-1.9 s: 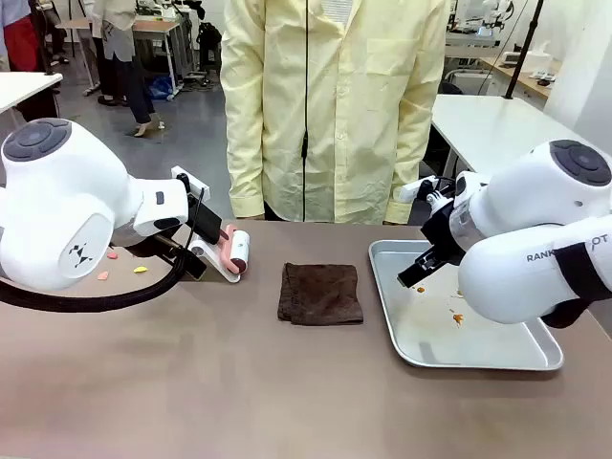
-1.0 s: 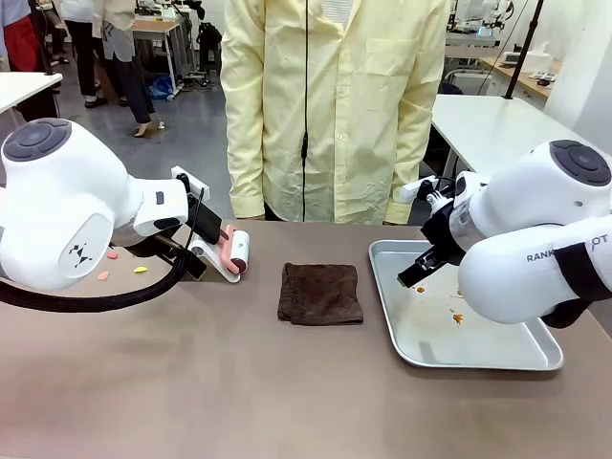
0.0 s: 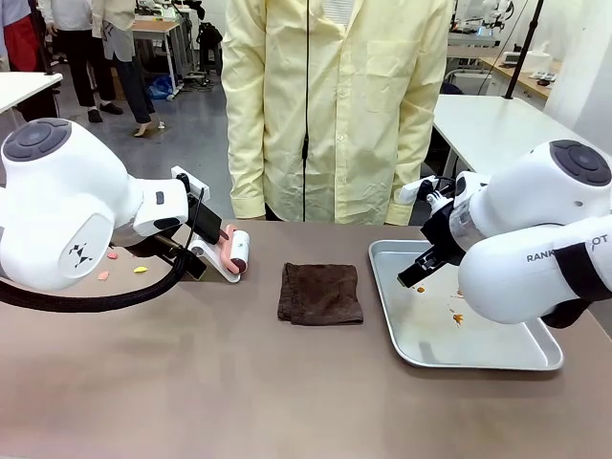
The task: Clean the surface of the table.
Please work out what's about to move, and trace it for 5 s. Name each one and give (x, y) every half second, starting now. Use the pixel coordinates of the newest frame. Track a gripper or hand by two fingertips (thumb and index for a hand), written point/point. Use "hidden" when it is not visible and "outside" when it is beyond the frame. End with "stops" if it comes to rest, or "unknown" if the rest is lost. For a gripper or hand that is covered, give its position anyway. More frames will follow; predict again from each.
robot's left gripper: (200, 277)/(167, 255) (202, 298)/(166, 284) (156, 234)/(129, 246) (6, 185)/(1, 226) outside outside outside/(4, 224) (121, 132)/(101, 177) (180, 170)/(142, 196) (180, 184)/(139, 205) (175, 182)/(136, 204)
robot's right gripper: (431, 259)/(400, 280) (445, 276)/(410, 286) (486, 264)/(461, 241) (599, 249)/(601, 207) outside outside outside (502, 218)/(477, 186) (380, 252)/(342, 228) (364, 290)/(324, 278) (368, 280)/(327, 268)

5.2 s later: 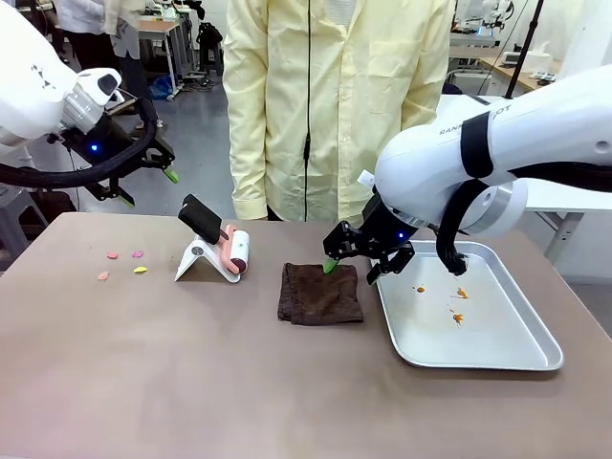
pink lint roller with black handle: (216, 235) (216, 235) (216, 235) (216, 235) (216, 236) (217, 236) (217, 237) (217, 237) (219, 230) (213, 216) (155, 222)
brown cloth: (320, 295) (320, 295) (320, 295) (320, 295) (321, 294) (322, 294) (323, 294) (323, 294) (318, 293) (323, 278) (387, 266)
robot's left gripper: (177, 182)/(137, 204) (191, 191)/(155, 213) (202, 193)/(171, 216) (206, 196)/(177, 218) (205, 198)/(176, 220) (203, 206)/(185, 220) (209, 212)/(194, 223) (205, 216)/(198, 221) (206, 213)/(199, 219) (203, 196)/(196, 203) (147, 173)/(143, 183)
robot's right gripper: (367, 282)/(326, 269) (355, 283)/(316, 274) (352, 288)/(312, 283) (354, 288)/(314, 284) (358, 289)/(318, 285) (354, 294)/(327, 291) (347, 293)/(332, 290) (341, 290)/(336, 289) (338, 290)/(334, 289) (328, 268)/(325, 266) (356, 233)/(355, 230)

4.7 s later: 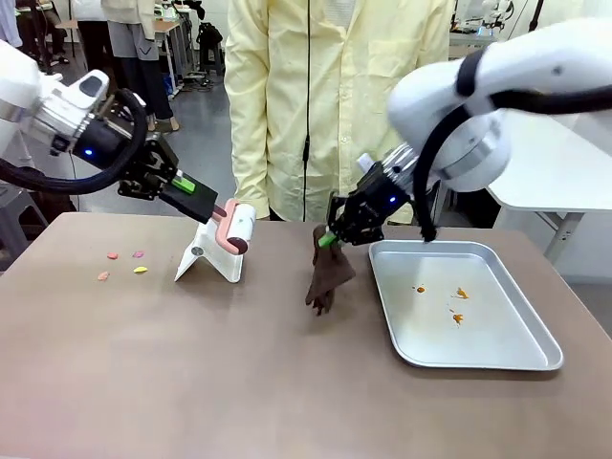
pink lint roller with black handle: (208, 210) (119, 229) (29, 248) (11, 255) (13, 254) (13, 253) (13, 253) (13, 253) (19, 254) (32, 254) (44, 254)
brown cloth: (328, 269) (426, 263) (523, 258) (583, 265) stops
hand on the left: outside outside outside outside outside outside (267, 205)/(252, 210) (210, 198)/(173, 205) (187, 195)/(141, 203) stops
robot's left gripper: (192, 191)/(187, 198) (94, 165)/(90, 176) outside outside outside outside outside outside outside outside outside
robot's right gripper: (325, 247)/(322, 244) (396, 246)/(395, 242) (526, 236)/(527, 232) (598, 244)/(599, 239) stops

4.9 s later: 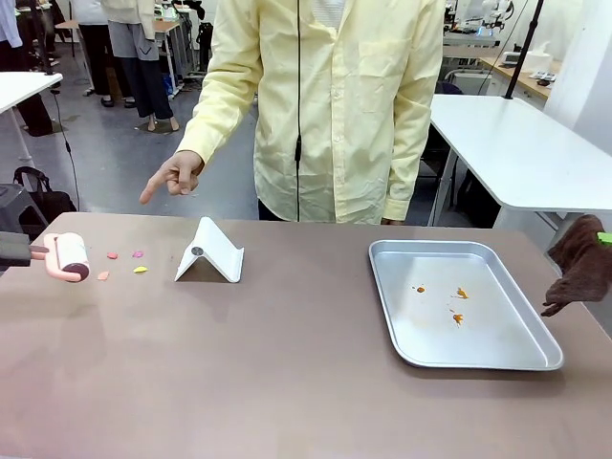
pink lint roller with black handle: (43, 254) (47, 253) (53, 257) (62, 259) (84, 252) (102, 246) (116, 242) (99, 221) (40, 246) hidden hidden
coral paper scrap: (112, 255) (112, 255) (112, 255) (112, 255) hidden hidden (143, 229) (129, 211) (50, 230) hidden hidden
peach paper scrap: (103, 275) (103, 275) hidden hidden (120, 253) (132, 252) hidden hidden hidden hidden hidden
hand on the left: (185, 192)/(142, 202) (186, 193)/(145, 203) (189, 195)/(151, 205) (216, 201)/(203, 209) outside outside outside outside outside outside outside
robot's left gripper: outside (7, 243)/(4, 253) (23, 254)/(19, 263) (34, 252)/(30, 261) (57, 245)/(53, 254) (80, 237)/(75, 246) (95, 232)/(90, 241) (95, 217)/(91, 226) outside outside outside

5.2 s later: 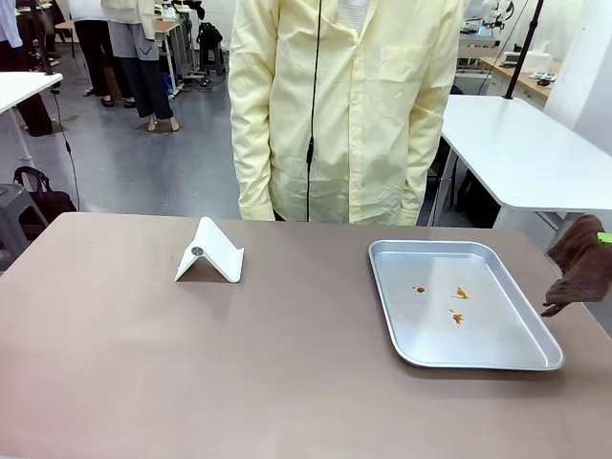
brown cloth: (581, 264) (581, 264) (579, 264) (528, 250) (517, 277) (501, 295) (473, 305) (447, 304) (424, 306) (421, 305) (442, 297)
robot's right gripper: (595, 244)/(597, 240) (595, 244)/(597, 240) (594, 245)/(596, 240) (533, 228)/(532, 224) (517, 262)/(514, 260) (496, 280)/(493, 278) (455, 297)/(452, 295) (424, 297)/(422, 295) (398, 301)/(396, 299) (397, 302)/(394, 300) (423, 288)/(421, 286)

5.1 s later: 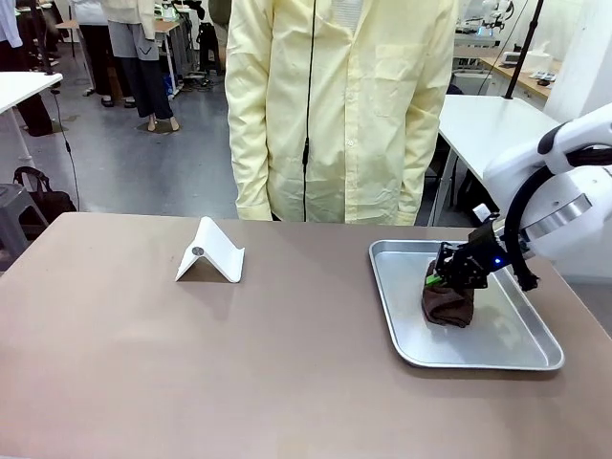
pink lint roller with black handle: hidden hidden hidden hidden hidden hidden hidden hidden (7, 269) (62, 250) (130, 227)
brown cloth: (447, 296) (459, 285) (453, 253) (493, 268) (533, 283) (558, 292) (552, 288) (537, 280) (521, 272) (462, 273) (392, 276)
robot's left gripper: outside outside outside outside outside outside outside outside outside (38, 216)/(30, 226) (164, 185)/(155, 193)
robot's right gripper: (428, 286)/(426, 284) (449, 273)/(447, 270) (457, 232)/(458, 228) (544, 243)/(546, 238) (563, 264)/(564, 259) (563, 265)/(564, 260) (563, 265)/(564, 260) (563, 265)/(564, 260) (539, 253)/(540, 249) (408, 223)/(408, 219) (334, 232)/(333, 228)

